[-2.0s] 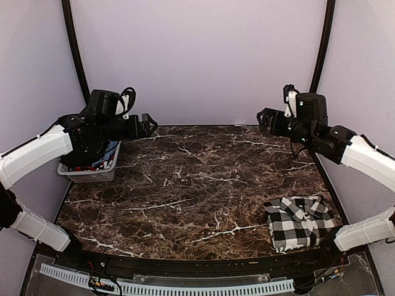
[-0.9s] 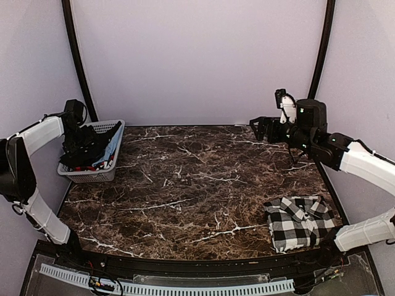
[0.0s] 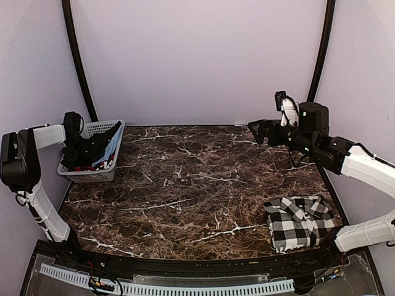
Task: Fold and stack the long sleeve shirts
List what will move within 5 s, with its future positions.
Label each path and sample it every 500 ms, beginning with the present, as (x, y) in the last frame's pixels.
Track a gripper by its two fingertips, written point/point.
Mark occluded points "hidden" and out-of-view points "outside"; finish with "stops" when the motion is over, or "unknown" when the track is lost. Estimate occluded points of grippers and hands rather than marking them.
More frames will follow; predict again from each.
black long sleeve shirt: (88, 149) (89, 141) (111, 141) (159, 161) (200, 177) (200, 177) (200, 177) (202, 163) (205, 123) (208, 98) (211, 137)
robot's left gripper: (79, 156)/(79, 156) (79, 114)/(79, 114) (158, 111)/(158, 111) (224, 165)/(237, 171) (198, 138)/(213, 141) (189, 154)/(203, 156) (202, 155)/(208, 156) (203, 140)/(203, 140) (166, 55)/(166, 55) (144, 29)/(144, 29) (156, 96)/(164, 95)
robot's right gripper: (249, 125)/(271, 124) (249, 125)/(271, 124) (249, 124)/(271, 123) (251, 128)/(274, 130) (226, 157)/(248, 155) (227, 177)/(247, 176) (235, 182)/(245, 184) (244, 172)/(244, 172) (272, 90)/(272, 90) (298, 32)/(298, 32) (249, 95)/(257, 94)

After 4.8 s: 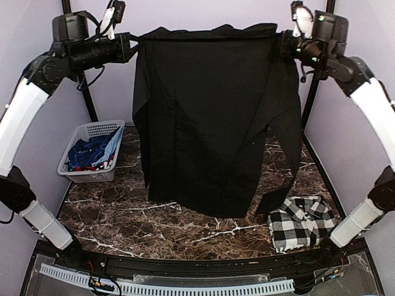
black long sleeve shirt: (214, 115) (209, 163) (206, 193) (206, 193) (202, 179) (201, 171) (201, 170) (201, 172) (205, 173) (204, 172) (202, 170)
robot's left gripper: (145, 44)/(145, 44) (153, 133)/(167, 132) (170, 150)/(183, 148) (173, 171)/(184, 169) (163, 161)/(173, 158) (164, 151)/(175, 148) (165, 155)/(178, 153) (155, 175)/(168, 172) (149, 179)/(162, 176) (146, 171)/(158, 169) (146, 167)/(159, 164)
robot's right gripper: (276, 39)/(277, 39) (242, 123)/(257, 122) (244, 163)/(255, 164) (249, 172)/(257, 174) (252, 165)/(258, 166) (251, 149)/(260, 150) (236, 155)/(244, 155) (234, 169)/(239, 169) (247, 165)/(252, 165) (244, 167)/(252, 167) (220, 177)/(231, 174)

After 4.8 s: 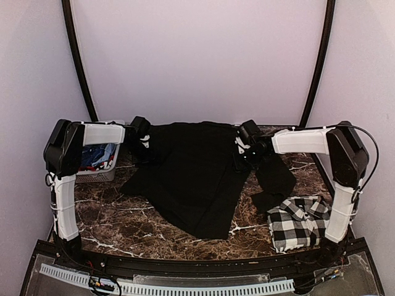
robot's left gripper: (147, 166)/(160, 164) (127, 172)/(140, 168) (114, 192)/(127, 187) (121, 187)/(130, 183) (124, 186)/(124, 186) (117, 195)/(128, 191) (121, 191)/(130, 187) (117, 193)/(128, 188) (116, 203)/(127, 196) (120, 197)/(126, 192) (118, 202)/(127, 195)
robot's right gripper: (231, 169)/(241, 167) (216, 209)/(226, 203) (211, 236)/(220, 227) (213, 245)/(221, 235) (223, 235)/(223, 235) (220, 230)/(221, 230) stops

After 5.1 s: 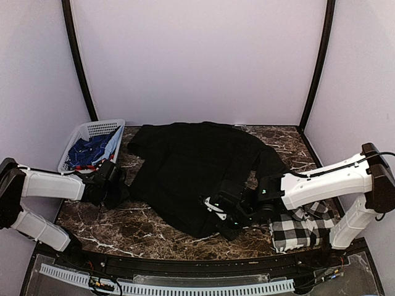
black long sleeve shirt: (201, 170) (201, 170) (198, 173) (194, 183) (193, 185) (191, 187) (191, 187) (191, 187) (191, 187) (189, 186) (188, 187)
robot's left gripper: (121, 199)/(129, 193) (126, 193)/(126, 193) (120, 182)/(120, 182) (111, 196)/(113, 196) (117, 183)/(130, 178) (150, 173)/(163, 171) (170, 173)/(182, 171) (178, 173)/(190, 172) (181, 171)/(192, 171) stops
robot's right gripper: (220, 228)/(220, 228) (221, 227)/(221, 227) (228, 226)/(228, 226) (221, 245)/(222, 243) (231, 202)/(246, 197) (268, 191)/(285, 193) (278, 194)/(289, 198) (281, 192)/(281, 192) (249, 172)/(250, 172) (211, 165)/(225, 164) (235, 182)/(245, 183)

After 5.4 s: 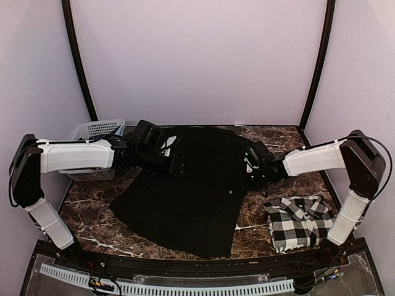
robot's left gripper: (183, 174)/(193, 173) (183, 175)/(194, 174) (192, 175)/(203, 176) (205, 177)/(218, 182) (207, 174)/(217, 177) (215, 169)/(216, 169) (230, 155)/(231, 155) (235, 156)/(236, 156) (231, 140)/(231, 140) (204, 135)/(204, 135) (178, 123)/(178, 122)
robot's right gripper: (236, 186)/(245, 186) (235, 188)/(238, 188) (229, 178)/(229, 178) (217, 169)/(217, 169) (215, 169)/(216, 169) (224, 156)/(236, 163) (256, 156)/(275, 168) (276, 148)/(295, 163) (275, 159)/(295, 171) (265, 169)/(282, 178) (257, 160)/(271, 168)

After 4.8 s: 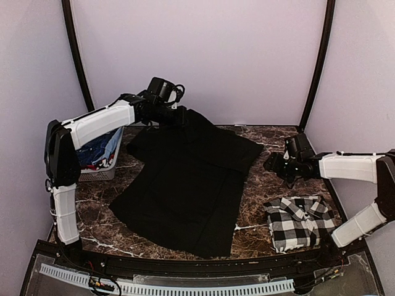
black long sleeve shirt: (186, 184) (185, 185) (186, 185) (193, 183) (206, 181) (206, 181) (206, 181) (206, 181) (206, 181) (205, 178) (204, 173)
robot's left gripper: (186, 123)/(187, 123) (177, 128)/(177, 128) (182, 130)/(182, 130) (196, 136)/(196, 136) (201, 143)/(202, 143) (199, 141)/(200, 141) (200, 142)/(200, 142) (200, 142)/(201, 142) (201, 141)/(201, 141) (204, 122)/(204, 122) (195, 106)/(195, 106)
robot's right gripper: (264, 164)/(278, 173) (251, 155)/(262, 162) (251, 150)/(258, 155) (262, 143)/(262, 143) (258, 145)/(268, 150) (249, 173)/(259, 176) (252, 211)/(262, 212) (257, 235)/(266, 236) (262, 236)/(267, 237) (260, 227)/(261, 227) (218, 210)/(218, 210)

